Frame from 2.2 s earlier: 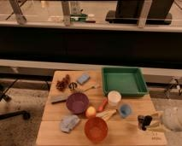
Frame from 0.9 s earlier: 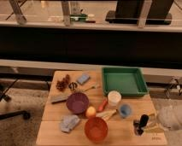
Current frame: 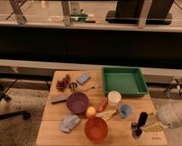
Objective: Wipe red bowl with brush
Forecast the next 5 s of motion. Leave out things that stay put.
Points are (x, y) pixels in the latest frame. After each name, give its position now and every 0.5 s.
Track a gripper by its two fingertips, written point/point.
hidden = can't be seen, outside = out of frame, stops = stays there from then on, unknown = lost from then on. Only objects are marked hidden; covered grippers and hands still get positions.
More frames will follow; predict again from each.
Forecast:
black-handled brush: (139, 126) (136, 127) (134, 127) (129, 127) (125, 127) (120, 127) (115, 127) (112, 127) (108, 128) (104, 128) (100, 128)
robot's right gripper: (142, 123)/(142, 121) (140, 123)/(140, 122) (138, 123)/(138, 122) (134, 123)/(134, 121) (128, 122)/(128, 121) (124, 122)/(124, 121) (119, 124)/(118, 122) (115, 124)/(115, 123) (112, 125)/(112, 123) (107, 125)/(106, 123) (102, 125)/(102, 123)

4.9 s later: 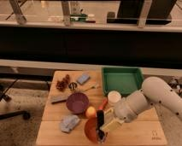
black-handled brush: (101, 128) (99, 127) (98, 127) (96, 125) (95, 124) (93, 122) (92, 121) (90, 120) (92, 117) (97, 115) (101, 116)
red bowl: (96, 130) (96, 130) (96, 130) (96, 130) (96, 130) (96, 130) (96, 130) (96, 130) (96, 129) (96, 126) (97, 125)
robot's right gripper: (103, 125)/(102, 123) (100, 125)/(100, 123) (100, 124)/(100, 122) (98, 123)/(98, 122) (96, 122)/(96, 121) (94, 118)/(94, 117) (93, 118)/(93, 117) (91, 117)/(91, 116) (92, 113)/(91, 112) (98, 111)/(98, 110) (105, 111)/(105, 110)

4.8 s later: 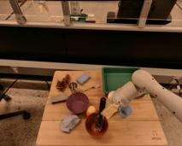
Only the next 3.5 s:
black-handled brush: (100, 115) (103, 118) (99, 122) (93, 124) (90, 123) (91, 120) (95, 116) (97, 114)
red bowl: (97, 125) (97, 125) (96, 125) (96, 127) (95, 128) (95, 128) stops
robot's right gripper: (102, 111)/(102, 110) (106, 113)/(106, 112) (101, 120)/(101, 118) (94, 123)/(94, 122) (91, 121)/(90, 119) (91, 118)/(91, 117) (95, 113)/(95, 112) (102, 112)/(101, 111)

